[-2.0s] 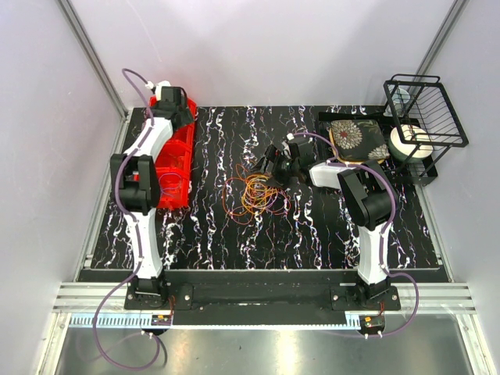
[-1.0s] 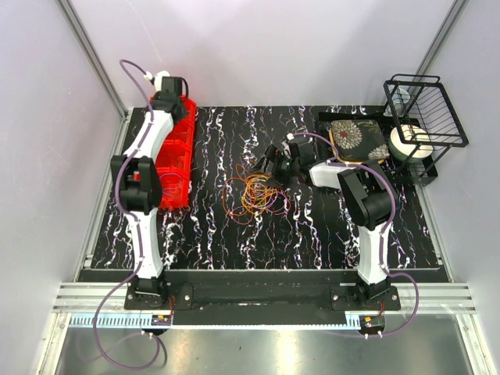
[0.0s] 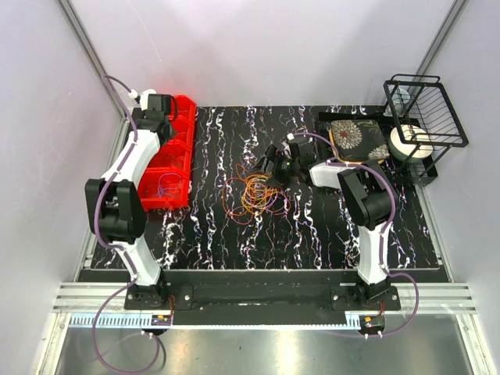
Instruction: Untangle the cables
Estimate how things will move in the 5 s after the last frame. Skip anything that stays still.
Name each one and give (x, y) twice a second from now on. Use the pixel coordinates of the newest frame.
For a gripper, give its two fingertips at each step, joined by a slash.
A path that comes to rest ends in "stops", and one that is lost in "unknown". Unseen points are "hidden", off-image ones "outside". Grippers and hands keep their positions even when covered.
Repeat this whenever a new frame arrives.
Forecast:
orange cable: (252, 198) (252, 198) (252, 198) (252, 198) (252, 198) (252, 198) (252, 198) (252, 198) (251, 196) (249, 187) (234, 174)
yellow cable: (258, 194) (258, 194) (258, 194) (258, 194) (258, 194) (258, 194) (258, 194) (258, 194) (258, 194) (257, 193) (249, 188)
pink cable: (261, 198) (261, 198) (261, 198) (261, 198) (261, 198) (261, 198) (261, 198) (261, 198) (261, 197) (258, 195) (248, 188)
left gripper: (173, 133)/(159, 134) (183, 140)/(168, 132) (192, 142)/(179, 121) (227, 167)/(222, 148) (241, 172)/(238, 155) (245, 173)/(244, 158) (242, 170)/(242, 161) (242, 168)/(243, 163) (245, 161)/(246, 158) (246, 141)/(247, 138) (233, 137)/(234, 127)
right gripper: (255, 169)/(269, 183) (255, 168)/(270, 182) (256, 167)/(271, 181) (261, 143)/(282, 159) (273, 117)/(298, 141) (282, 101)/(310, 130) (289, 107)/(314, 135) (293, 126)/(313, 150) (284, 149)/(303, 167) (281, 165)/(298, 182) (277, 165)/(291, 184)

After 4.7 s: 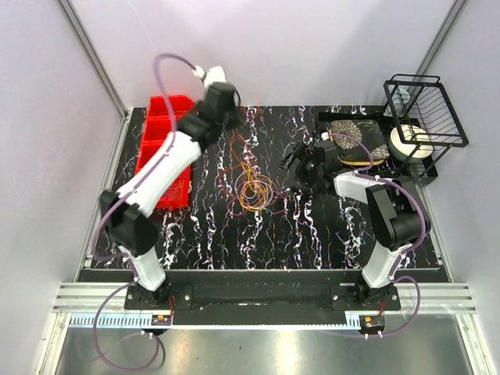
orange cable: (245, 170) (229, 176) (220, 180) (219, 179) (219, 178) (218, 178) (218, 160) (193, 129) (142, 150) (148, 154) (145, 122)
yellow cable: (254, 191) (247, 187) (243, 185) (243, 185) (243, 185) (243, 185) (243, 185) (237, 187) (229, 188) stops
pink cable: (252, 191) (246, 187) (243, 184) stops
white cable: (256, 191) (252, 185) (249, 181) stops
left gripper: (241, 119)/(242, 116) (229, 145)/(231, 133) (225, 163)/(229, 147) (231, 149)/(238, 137) (232, 145)/(242, 134) (231, 151)/(236, 145) (222, 124)/(224, 121) (168, 62)/(167, 59) (141, 23)/(138, 22) (123, 39)/(120, 38) (110, 8)/(107, 6)
right gripper: (279, 166)/(295, 184) (276, 165)/(290, 184) (274, 165)/(287, 184) (272, 166)/(286, 184) (270, 167)/(285, 184) stops

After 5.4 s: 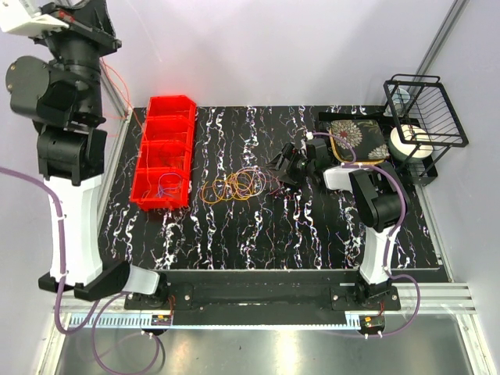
orange cable: (138, 123) (136, 121) (146, 117) (147, 126) (149, 130) (157, 132) (163, 140) (165, 145) (166, 148) (171, 151) (171, 151)
left gripper: (100, 2)/(97, 0) outside (116, 14)/(112, 12) (113, 37)/(110, 35) (112, 44)/(109, 43) (126, 65)/(123, 63) (133, 96)/(130, 94) (139, 112)/(136, 110) (146, 123)/(143, 121) (160, 133)/(158, 131) (171, 142)/(164, 133)

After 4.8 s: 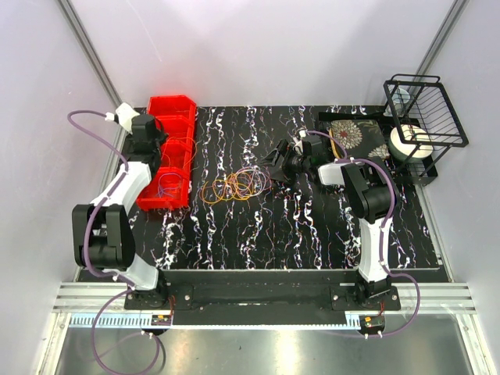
yellow cable: (229, 188) (229, 188) (229, 188) (229, 188) (229, 188) (229, 188) (229, 188) (229, 188) (229, 189) (234, 176) (211, 144)
pink cable: (245, 183) (245, 183) (245, 183) (245, 183) (245, 183) (245, 183) (245, 183) (245, 183) (245, 183) (239, 184) (236, 175)
left gripper: (165, 138)/(162, 135) (178, 146)/(166, 131) (179, 150)/(161, 129) (183, 187)/(168, 158) (196, 198)/(189, 168) (218, 190)/(213, 163) (238, 176)/(240, 153) (245, 174)/(254, 157) (244, 173)/(248, 168) (235, 134)/(237, 131) (197, 93)/(199, 91)
right gripper: (260, 162)/(272, 178) (260, 162)/(272, 178) (259, 164)/(272, 179) (260, 171)/(277, 181) (273, 174)/(289, 179) (259, 179)/(275, 185) (273, 175)/(289, 185) (277, 172)/(295, 185) stops

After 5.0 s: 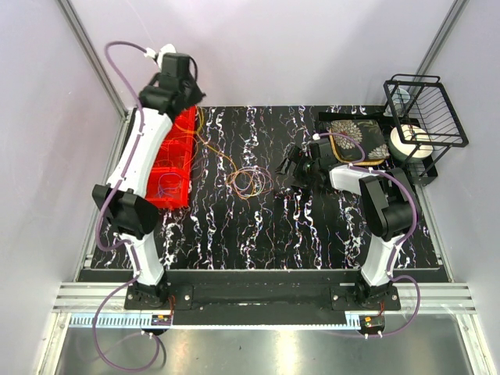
yellow cable: (212, 146) (198, 113) (196, 129) (216, 149) (216, 149) (216, 149) (216, 149) (216, 149) (211, 144) (177, 98) (168, 82)
pink cable: (237, 176) (229, 166) (224, 160) (226, 159) (227, 159) (227, 159) (227, 159) (226, 159) (224, 155) (201, 132) (188, 126)
white cable: (249, 181) (239, 173) (234, 169) stops
left gripper: (200, 97)/(202, 95) (165, 48)/(165, 44) (168, 70)/(167, 60) (178, 95)/(162, 70) (225, 129)/(224, 110) (224, 139)/(232, 123) (214, 137)/(220, 124) (213, 135)/(215, 132) (204, 119)/(206, 117) (170, 63)/(170, 61) (152, 54)/(151, 51)
right gripper: (276, 172)/(292, 185) (272, 171)/(287, 185) (270, 170)/(285, 185) (269, 170)/(284, 184) (268, 170)/(283, 184) (268, 169)/(282, 184) (267, 169)/(280, 183) stops

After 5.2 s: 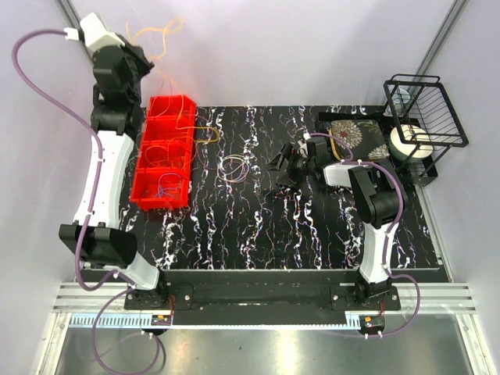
yellow cable: (175, 87) (164, 111) (165, 108) (169, 116) (175, 130) (175, 126) stops
pink cable: (187, 130) (184, 135) (187, 135) (192, 139) (200, 146) stops
left gripper: (152, 67)/(150, 64) (145, 84)/(144, 81) (149, 77)/(148, 74) (156, 88)/(154, 85) (165, 111)/(162, 105) (182, 109)/(173, 94) (212, 113)/(208, 96) (212, 136)/(222, 124) (212, 139)/(222, 126) (211, 153)/(219, 144) (212, 159)/(216, 156)

